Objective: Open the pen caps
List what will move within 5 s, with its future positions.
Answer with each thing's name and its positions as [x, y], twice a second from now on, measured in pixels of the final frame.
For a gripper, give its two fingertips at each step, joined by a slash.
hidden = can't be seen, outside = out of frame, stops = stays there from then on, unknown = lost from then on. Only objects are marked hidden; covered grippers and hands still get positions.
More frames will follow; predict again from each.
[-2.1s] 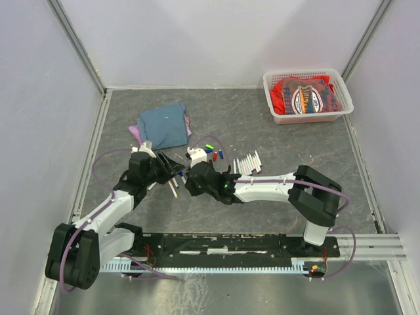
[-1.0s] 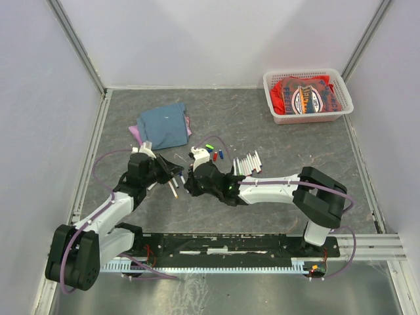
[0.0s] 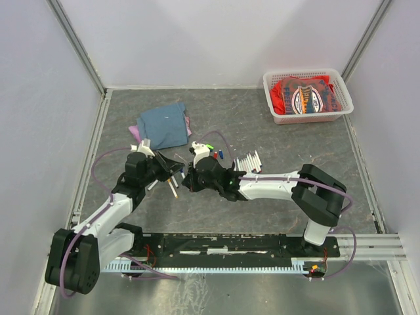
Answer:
white pen body: [185, 180] [190, 178] [194, 176] [198, 175] [200, 174] [205, 173] [216, 183] [229, 175] hidden hidden hidden
blue pen cap: [181, 170] [186, 168] [191, 165] [195, 162] [197, 162] [202, 160] [196, 147] hidden hidden hidden [194, 161]
robot's left gripper: [183, 166]/[184, 165] [184, 165]/[185, 164] [191, 159]/[192, 159] [196, 157]/[197, 157] [200, 155]/[201, 155] [204, 153]/[204, 152] [195, 142]/[196, 141] [192, 156]/[193, 155] [192, 158]/[194, 157] stops
robot's right gripper: [184, 182]/[184, 182] [188, 181]/[188, 181] [193, 178]/[193, 178] [194, 177]/[194, 177] [195, 176]/[195, 176] [201, 174]/[201, 174] [213, 187]/[213, 187] [228, 176]/[228, 176] [232, 171]/[232, 171] [234, 167]/[234, 167] [236, 166]/[237, 166]

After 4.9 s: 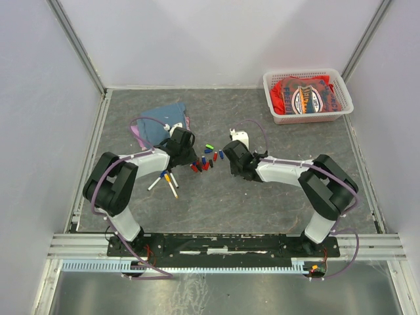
white pen body with yellow end: [173, 189] [173, 189] [173, 189] [173, 189] [173, 189] [173, 189] [173, 189] [173, 189] [173, 189] [175, 188] [183, 187]
yellow pen cap: [167, 178] [167, 178] [167, 178] [167, 178] [167, 178] [167, 178] [167, 178] [167, 178] [167, 178] [168, 177] [175, 178]
white pen with blue cap: [157, 180] [157, 180] [157, 180] [157, 180] [157, 180] [157, 180] [157, 180] [158, 181] [159, 181] [165, 181] [175, 181]
robot's left gripper: [192, 159]/[196, 158] [192, 159]/[197, 158] [192, 159]/[197, 157] [191, 156]/[196, 154] [164, 158]/[170, 153] [150, 170]/[156, 163] [148, 178]/[151, 173] [150, 183]/[153, 179] [154, 182]/[156, 180] [161, 183]/[161, 182] [176, 185]/[177, 185]
robot's right gripper: [236, 166]/[237, 166] [236, 168]/[239, 167] [236, 166]/[239, 166] [235, 166]/[238, 165] [195, 166]/[201, 164] [173, 173]/[179, 170] [173, 176]/[179, 172] [173, 177]/[179, 173] [173, 178]/[178, 176] [175, 178]/[176, 177] [182, 181]/[183, 180]

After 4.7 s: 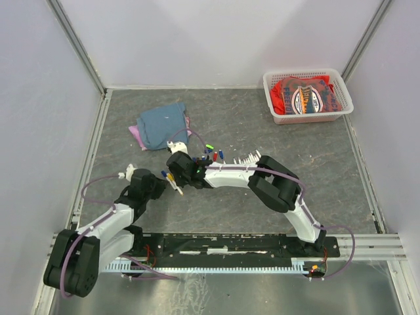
white pen body with yellow end: [177, 186] [188, 188] [195, 193] stops
yellow pen cap: [170, 177] [180, 178] [188, 182] hidden hidden hidden hidden hidden hidden hidden [190, 182]
white pen with blue cap: [169, 180] [180, 182] [189, 185] stops
robot's left gripper: [168, 183]/[168, 183] [182, 187]/[182, 186] [190, 190]/[191, 189] [182, 194]/[186, 191] [182, 186]/[188, 181] [188, 179]/[197, 174] [197, 177]/[203, 173] [200, 175]/[201, 175] [203, 174]/[204, 174] [204, 173]/[204, 173] [205, 165]/[206, 165]
robot's right gripper: [177, 179]/[178, 178] [188, 183]/[189, 183] [196, 187]/[198, 187] [197, 189]/[200, 188] [202, 189]/[202, 189] [209, 195]/[209, 195] [203, 195]/[203, 195] [201, 194]/[201, 194] [199, 192]/[203, 191] [199, 189]/[199, 189] [206, 180]/[206, 180]

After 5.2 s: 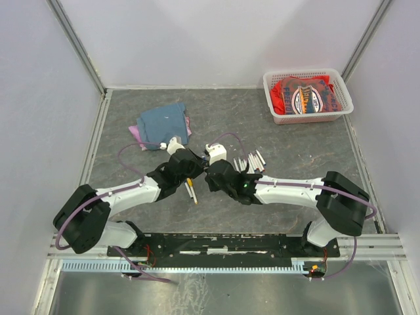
robot's left gripper: [207, 162]/[208, 162] [217, 150]/[217, 150] [210, 153]/[211, 153] [206, 157]/[207, 156] [204, 157]/[207, 156] [204, 157]/[208, 156] [196, 154]/[202, 152] [177, 167]/[183, 164] [172, 169]/[177, 166] stops
robot's right gripper: [208, 178]/[208, 178] [220, 185]/[220, 185] [224, 169]/[224, 169] [232, 169]/[232, 169] [232, 167]/[232, 167] [231, 169]/[234, 168] [227, 161]/[232, 160] [203, 183]/[208, 180] [192, 188]/[197, 186] stops

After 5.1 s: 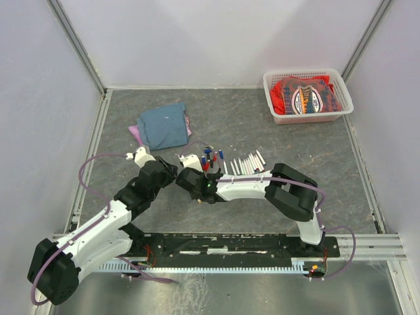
white pen body with yellow end: [196, 193] [197, 194] [204, 195] [200, 192] [202, 192] [202, 192] [202, 191] [202, 191] [203, 188] [204, 184] [209, 182]
yellow pen cap: hidden hidden [198, 182] [194, 181] [197, 180] [197, 179] [197, 179] [197, 178] [197, 175] [198, 171] [201, 165]
robot's left gripper: [171, 170]/[175, 167] [171, 172]/[176, 169] [184, 173]/[189, 169] [196, 174]/[201, 171] [200, 173]/[201, 172] [200, 172]/[201, 172] [199, 171]/[200, 171] [200, 171]/[200, 171] [200, 170]/[201, 169] [200, 165]/[201, 165] [202, 161]/[203, 161]
robot's right gripper: [193, 191]/[197, 189] [195, 190]/[195, 190] [203, 191]/[203, 191] [198, 187]/[198, 187] [200, 187]/[200, 187] [200, 187]/[200, 187] [200, 186]/[200, 186] [198, 187]/[202, 186] [200, 186]/[200, 186] [202, 181]/[202, 181] [205, 179]/[205, 179]

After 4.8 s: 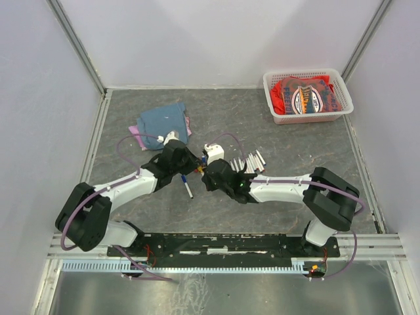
white pen body with yellow end: [206, 180] [214, 185] [226, 179] [231, 171] [231, 171] [230, 171] [230, 171] hidden hidden hidden [230, 171]
yellow pen cap: [200, 169] [204, 158] [201, 160] [198, 165] [200, 168] [201, 172] [201, 172] hidden hidden hidden [201, 172]
robot's left gripper: [201, 162]/[201, 162] [208, 148]/[208, 147] [202, 151]/[203, 151] [199, 159]/[199, 159] [199, 160]/[201, 159] [199, 160]/[202, 159] [198, 156]/[202, 155] [178, 157]/[185, 154] [163, 167]/[171, 162] [161, 170]/[169, 165] [160, 172]/[168, 167]
robot's right gripper: [204, 179]/[204, 179] [213, 190]/[213, 190] [225, 175]/[225, 175] [231, 170]/[231, 170] [231, 168]/[231, 168] [230, 168]/[231, 168] [230, 167]/[233, 166] [203, 175]/[208, 173] [187, 185]/[193, 182] [187, 189]/[193, 186] [187, 188]/[188, 188]

